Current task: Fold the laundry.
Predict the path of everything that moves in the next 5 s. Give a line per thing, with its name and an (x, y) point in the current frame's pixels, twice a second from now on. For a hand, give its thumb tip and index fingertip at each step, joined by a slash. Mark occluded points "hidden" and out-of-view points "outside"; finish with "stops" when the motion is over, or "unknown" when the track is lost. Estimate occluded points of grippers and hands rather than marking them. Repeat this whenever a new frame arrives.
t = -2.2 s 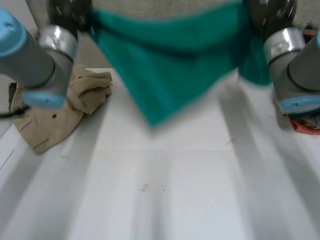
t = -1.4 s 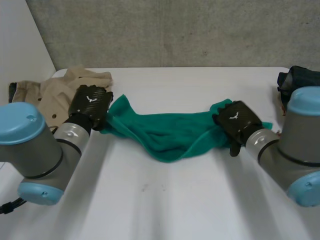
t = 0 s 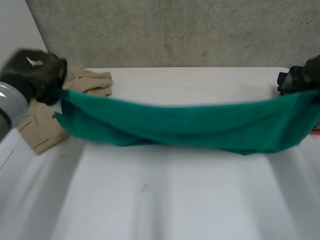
green towel: (193, 123) (178, 85) (164, 71) (156, 110) (138, 92) (131, 88) (138, 104) (152, 113) (166, 122) (179, 144) (184, 157)
left robot hand: (54, 101)/(62, 91) (77, 65)/(82, 54) (73, 95)/(80, 81) (77, 146)/(89, 132) (78, 73)/(89, 57) (57, 39)/(68, 25) (33, 57)/(44, 45) (48, 96)/(60, 82) (63, 135)/(76, 120) (76, 160)/(88, 145) (93, 143)/(104, 125)
right robot hand: (315, 99)/(307, 88) (273, 60)/(266, 46) (274, 93)/(261, 73) (270, 148)/(254, 114) (208, 139)/(203, 97) (226, 116)/(220, 87) (291, 92)/(281, 80) (283, 117)/(271, 102) (276, 142)/(261, 125) (281, 165)/(263, 145) (281, 149)/(266, 127)

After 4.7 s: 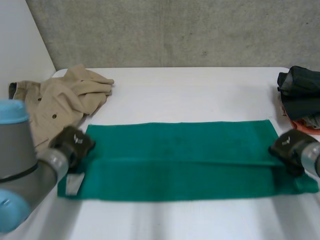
green towel: (184, 163) (185, 152) (194, 149) (209, 151) (217, 152) (210, 152) (210, 152) (209, 151) (207, 148) stops
left robot hand: (80, 163)/(92, 149) (103, 128)/(113, 106) (108, 122)/(118, 92) (102, 131)/(113, 92) (94, 136)/(104, 90) (85, 132)/(92, 81) (95, 137)/(104, 87) (100, 139)/(110, 90) (99, 139)/(109, 91) (103, 146)/(113, 98) (118, 166)/(132, 122)
right robot hand: (293, 173)/(273, 151) (272, 130)/(260, 107) outside outside outside (129, 156)/(119, 145) (215, 143)/(206, 130) (260, 128)/(251, 116) (240, 111)/(231, 95) (233, 123)/(223, 95) (244, 129)/(234, 101)

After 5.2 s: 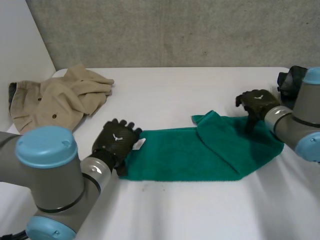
green towel: (206, 149) (206, 149) (207, 134) (205, 137) (180, 82) (178, 133) (186, 128) stops
left robot hand: (123, 173)/(139, 131) (129, 164)/(143, 127) (158, 140)/(172, 104) (151, 129)/(158, 116) (117, 90)/(126, 74) (123, 155)/(133, 137) (114, 136)/(125, 119) (111, 118)/(119, 103) (109, 110)/(118, 97) (110, 116)/(119, 101) (110, 127)/(119, 108)
right robot hand: (248, 131)/(238, 104) (221, 131)/(211, 116) (241, 90)/(230, 71) (264, 90)/(251, 71) (257, 74)/(248, 56) (247, 166)/(233, 145) (273, 162)/(248, 129) (259, 177)/(244, 143) (252, 178)/(242, 148) (253, 180)/(243, 150) (261, 172)/(254, 146)

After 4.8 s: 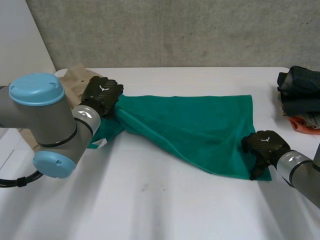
green towel: (187, 128) (187, 130) (187, 133) (187, 135) (190, 150) (194, 159) (195, 151) (195, 152) (225, 157) (202, 159) (188, 160)
left robot hand: (110, 117)/(119, 102) (110, 142)/(120, 117) (109, 167)/(120, 132) (100, 181)/(111, 154) (92, 173)/(102, 156) (99, 149)/(109, 130) (114, 124)/(126, 92) (108, 148)/(122, 107) (107, 149)/(122, 106) (109, 145)/(123, 101) (129, 150)/(144, 107)
right robot hand: (253, 178)/(245, 150) (275, 163)/(267, 141) (297, 148)/(289, 132) (306, 144)/(298, 130) (310, 156)/(299, 139) (303, 154)/(291, 129) (286, 122)/(277, 84) (300, 173)/(283, 136) outside outside (213, 171)/(189, 138)

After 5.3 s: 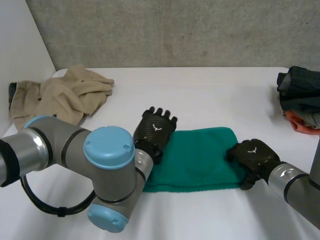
green towel: (189, 160) (197, 160) (199, 161) (199, 161) (199, 161) (199, 161) (195, 161) (174, 164) (167, 165) stops
left robot hand: (158, 161)/(174, 119) (132, 159)/(146, 113) (132, 143)/(145, 93) (136, 152)/(150, 103) (125, 152)/(138, 102) (119, 151)/(131, 100) (122, 151)/(135, 100) (116, 152)/(129, 101) (142, 159)/(152, 111) (158, 144)/(172, 93) (161, 123)/(186, 68)
right robot hand: (245, 187)/(230, 157) (243, 157)/(230, 128) (229, 145)/(218, 105) (260, 168)/(245, 145) (220, 164)/(200, 137) (220, 168)/(197, 137) (250, 168)/(232, 144) (178, 175)/(161, 158) (181, 173)/(164, 141) (197, 175)/(177, 133) (196, 187)/(174, 144)

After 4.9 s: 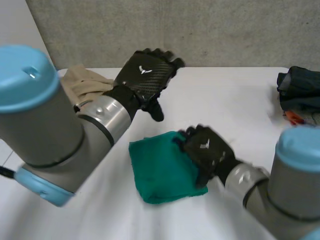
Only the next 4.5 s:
green towel: (166, 167) (163, 166) (167, 152) (211, 119) (268, 49) (306, 76) (311, 82) stops
tan trousers: (57, 105) (57, 105) (57, 105) (57, 105) (57, 105) (57, 105) (57, 105) (57, 105) (59, 103) (123, 122)
left robot hand: (159, 119)/(182, 63) (170, 137)/(203, 86) (169, 138)/(202, 87) (166, 135)/(199, 84) (166, 134)/(199, 83) (166, 140)/(201, 89) (165, 135)/(201, 81) (75, 100)/(83, 56) (57, 114)/(65, 92) (135, 133)/(154, 96)
right robot hand: (199, 185)/(176, 140) (185, 196)/(165, 158) (189, 170)/(174, 145) (233, 126)/(222, 104) (280, 37)/(273, 17) outside outside (247, 76)/(237, 20) (222, 149)/(203, 105) (241, 154)/(227, 112)

